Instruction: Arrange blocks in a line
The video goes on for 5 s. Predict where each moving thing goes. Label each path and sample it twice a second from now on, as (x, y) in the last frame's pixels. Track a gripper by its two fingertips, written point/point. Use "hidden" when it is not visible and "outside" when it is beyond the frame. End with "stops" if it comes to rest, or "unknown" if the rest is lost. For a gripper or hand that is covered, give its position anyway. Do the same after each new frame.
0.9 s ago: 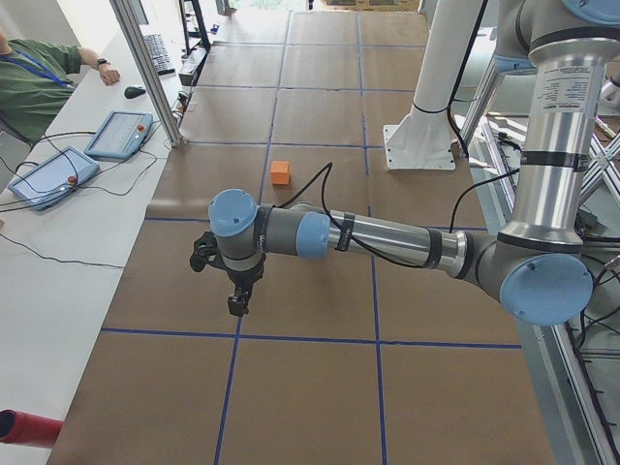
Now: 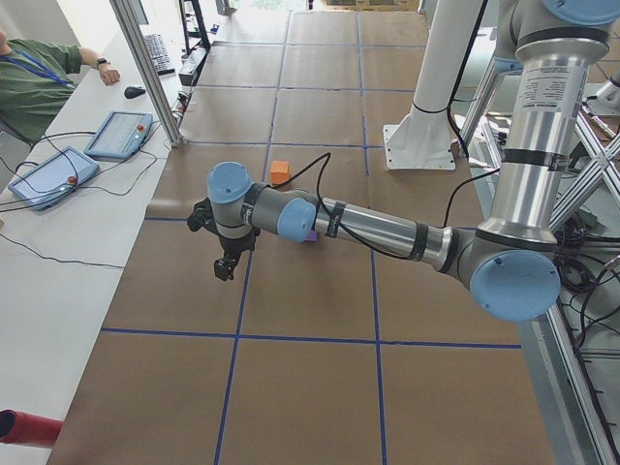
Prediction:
orange cube: (280, 172) (280, 172) (280, 172) (280, 172) (280, 172) (274, 184) (268, 196) (266, 207) (269, 218) (272, 227) (272, 227)
black robot gripper: (221, 280)/(231, 278) (235, 214)/(241, 211) (261, 180)/(263, 175) (274, 176)/(274, 167) (281, 181)/(280, 170) (276, 194)/(274, 182) (272, 207)/(268, 194) (270, 218)/(266, 205) (272, 227)/(269, 215) (270, 237)/(269, 225) (247, 247)/(250, 241)

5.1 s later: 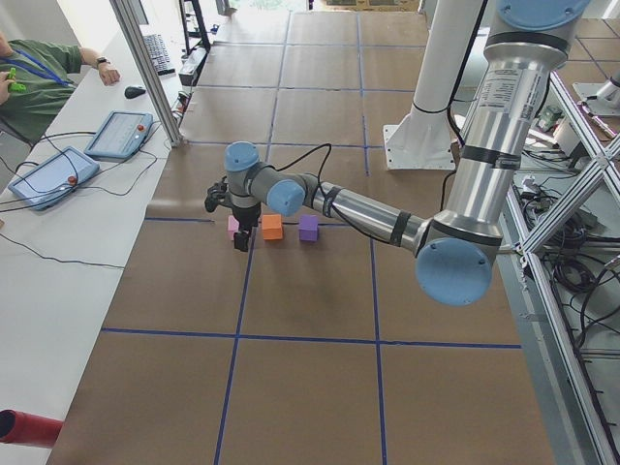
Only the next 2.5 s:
black robot gripper: (240, 250)/(245, 245) (244, 285)/(250, 279) (248, 319)/(255, 313) (252, 349)/(260, 342) stops

